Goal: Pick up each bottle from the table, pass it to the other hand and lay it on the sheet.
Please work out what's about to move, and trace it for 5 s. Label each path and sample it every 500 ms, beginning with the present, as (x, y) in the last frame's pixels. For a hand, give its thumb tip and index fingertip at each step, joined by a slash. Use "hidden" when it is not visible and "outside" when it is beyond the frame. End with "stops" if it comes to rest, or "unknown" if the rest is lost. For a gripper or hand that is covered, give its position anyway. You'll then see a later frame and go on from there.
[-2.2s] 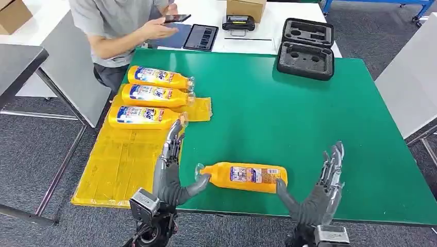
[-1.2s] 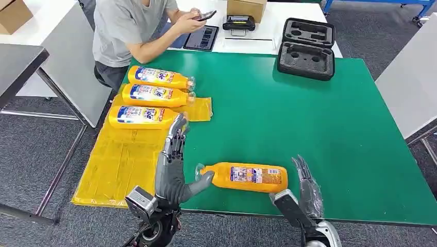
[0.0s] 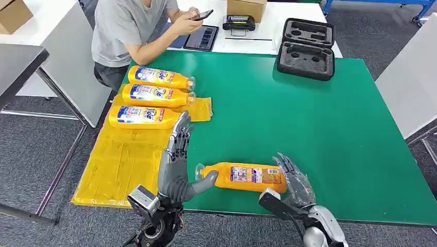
orange detergent bottle: (244, 177) (244, 177) (244, 177) (244, 175) (244, 171) (246, 167) (257, 145) (261, 139) (258, 139) (253, 137) (238, 136)
left robot hand: (216, 172)/(186, 111) (216, 172)/(187, 112) (217, 172)/(187, 113) (217, 172)/(187, 112) (217, 171)/(188, 112) (218, 170)/(187, 111) (213, 163)/(178, 107) (208, 157)/(168, 103) (212, 161)/(180, 108) (217, 164)/(190, 115) (223, 171)/(199, 123)
right robot hand: (265, 193)/(274, 158) (265, 192)/(274, 157) (265, 190)/(272, 156) (265, 188)/(271, 156) (267, 188)/(268, 161) (268, 186)/(270, 159) (272, 175)/(283, 144) (274, 171)/(287, 140) (270, 171)/(286, 139) (265, 172)/(282, 139) (253, 172)/(269, 135)

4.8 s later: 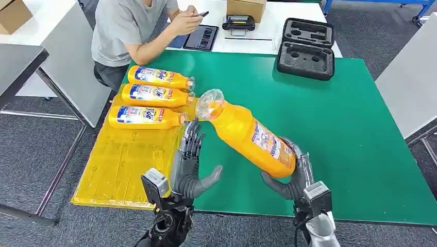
orange detergent bottle: (251, 137) (219, 135) (211, 137) (200, 140) (203, 142) (217, 136) (223, 135) (223, 136) (222, 135) (220, 133) (209, 137)
left robot hand: (221, 166)/(196, 119) (227, 178)/(203, 129) (227, 174)/(202, 122) (223, 168)/(202, 113) (221, 165)/(200, 110) (220, 164)/(196, 111) (221, 166)/(195, 114) (222, 170)/(196, 117) (219, 174)/(194, 119) (217, 175)/(193, 118) (219, 172)/(201, 113)
right robot hand: (262, 173)/(279, 137) (241, 171)/(254, 132) (234, 169)/(244, 131) (226, 172)/(234, 133) (228, 175)/(238, 135) (238, 172)/(251, 132) (242, 172)/(255, 133) (240, 173)/(252, 135) (237, 172)/(249, 135) (235, 171)/(247, 134) (228, 174)/(239, 135)
human hand on the right: (190, 6)/(196, 11) (190, 6)/(197, 11) (193, 6)/(199, 9) (194, 7)/(201, 10) (194, 7)/(200, 9) (193, 6)/(200, 8) (193, 5)/(199, 8) (193, 5)/(200, 8) (193, 5)/(200, 8) (193, 5)/(201, 8) (194, 5)/(204, 6)

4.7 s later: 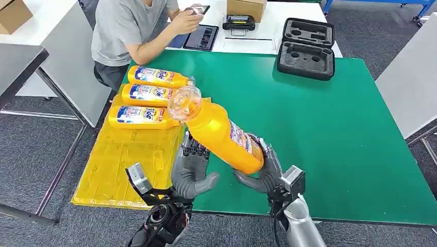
orange detergent bottle: (219, 133) (201, 139) (200, 141) (204, 142) (207, 143) (206, 143) (205, 143) (206, 146) (204, 145) (210, 143) (208, 141)
black smartphone: (197, 10) (197, 8) (202, 8) (203, 8) (203, 8) (202, 8) (200, 10) (201, 10) (206, 10) stops
left robot hand: (217, 175)/(193, 118) (221, 171)/(206, 110) (225, 168)/(207, 108) (228, 169)/(209, 109) (228, 170)/(210, 111) (227, 169)/(214, 115) (225, 165)/(218, 122) (227, 166)/(221, 129) (228, 162)/(218, 126) (231, 156)/(217, 118) (229, 153)/(211, 112)
right robot hand: (234, 171)/(247, 134) (223, 176)/(234, 136) (223, 180)/(232, 138) (225, 182)/(233, 140) (227, 182)/(236, 141) (226, 182)/(235, 141) (225, 181)/(234, 141) (232, 181)/(242, 142) (239, 178)/(255, 123) (239, 174)/(258, 127) (243, 172)/(264, 126)
human hand on the left: (194, 11)/(203, 16) (194, 11)/(203, 17) (198, 11)/(202, 17) (199, 11)/(202, 16) (198, 10)/(202, 16) (198, 10)/(202, 12) (197, 10)/(201, 5) (197, 10)/(202, 3) (190, 11)/(193, 4) (192, 11)/(194, 7) (193, 12)/(195, 9)
human hand on the right: (193, 5)/(201, 8) (195, 4)/(206, 4) (196, 5)/(205, 4) (196, 4)/(205, 3) (195, 4)/(205, 3) (195, 5)/(204, 6) (193, 5)/(203, 10) (193, 5)/(201, 13) (207, 3)/(199, 16) stops

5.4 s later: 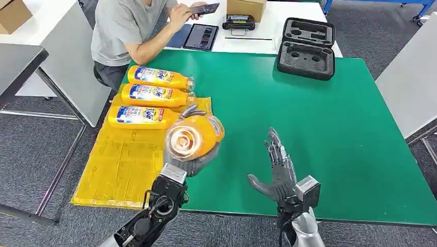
orange detergent bottle: (197, 135) (205, 138) (178, 130) (162, 124) (163, 126) (159, 131) (152, 137) (154, 140) (156, 144) (157, 147) (156, 148)
black smartphone: (205, 10) (205, 9) (204, 9) (203, 10) (203, 11) (201, 12) (196, 18) (189, 32) (181, 47) (178, 55) (181, 55)
left robot hand: (218, 144)/(195, 106) (203, 154)/(205, 109) (176, 145)/(177, 106) (165, 140)/(163, 102) (167, 141)/(169, 106) (165, 144)/(171, 112) (159, 149)/(167, 119) (161, 152)/(168, 125) (163, 154)/(170, 131) (163, 158)/(171, 136) (161, 161)/(170, 138)
right robot hand: (249, 176)/(272, 128) (252, 175)/(276, 131) (257, 177)/(282, 134) (259, 179)/(284, 137) (260, 181)/(285, 140) (260, 182)/(286, 141) (259, 181)/(284, 141) (259, 181)/(283, 142) (258, 180)/(281, 143) stops
human hand on the left: (190, 13)/(190, 8) (188, 14)/(189, 8) (187, 14)/(189, 9) (187, 14)/(189, 10) (187, 13)/(190, 9) (185, 12)/(186, 7) (174, 15)/(174, 11) (157, 24)/(156, 24) (140, 33)/(138, 37) (147, 45)/(149, 53) (179, 56)/(187, 66)
human hand on the right: (206, 3)/(198, 18) (206, 3)/(198, 17) (205, 3)/(197, 18) (204, 3)/(197, 18) (205, 4)/(198, 18) (205, 6)/(197, 19) (201, 13)/(193, 25) (194, 27)/(184, 39) (187, 41)/(175, 52) (183, 49)/(172, 59) (185, 49)/(176, 58)

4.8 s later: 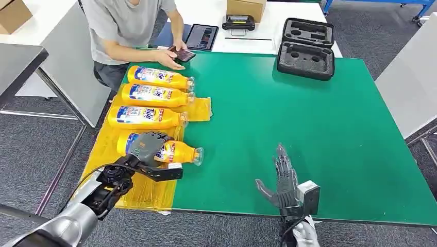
orange detergent bottle: (158, 149) (151, 147) (148, 145) (149, 141) stops
left robot hand: (163, 161)/(172, 139) (157, 160)/(164, 137) (154, 158)/(161, 127) (159, 157)/(167, 125) (163, 157)/(171, 125) (172, 158)/(179, 117) (180, 167)/(176, 118) (184, 179)/(167, 127) (185, 186)/(160, 131) (184, 184)/(155, 130) (189, 172)/(156, 116)
right robot hand: (257, 180)/(280, 144) (256, 181)/(278, 146) (257, 181)/(279, 148) (256, 181)/(279, 147) (258, 180)/(281, 148) (261, 180)/(285, 149) (263, 181)/(292, 145) (265, 181)/(300, 140) (261, 182)/(301, 138) (256, 183)/(296, 137) (261, 182)/(303, 136)
human hand on the left: (176, 55)/(184, 68) (180, 55)/(188, 63) (180, 55)/(188, 62) (180, 55)/(188, 62) (180, 54)/(188, 61) (178, 56)/(186, 65) (177, 55)/(186, 64) (177, 51)/(186, 59) stops
human hand on the right: (185, 48)/(175, 57) (184, 50)/(175, 58) (184, 50)/(175, 58) (180, 50)/(181, 58) (176, 50)/(184, 58) (174, 45)/(184, 57) (176, 44)/(185, 55) (178, 45)/(188, 53) stops

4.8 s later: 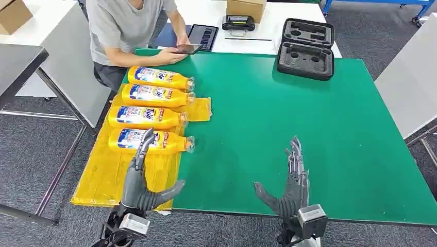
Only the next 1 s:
left robot hand: (184, 182)/(152, 129) (195, 160)/(160, 102) (196, 157)/(157, 97)
right robot hand: (256, 184)/(295, 137) (268, 179)/(313, 135) (272, 187)/(321, 143)

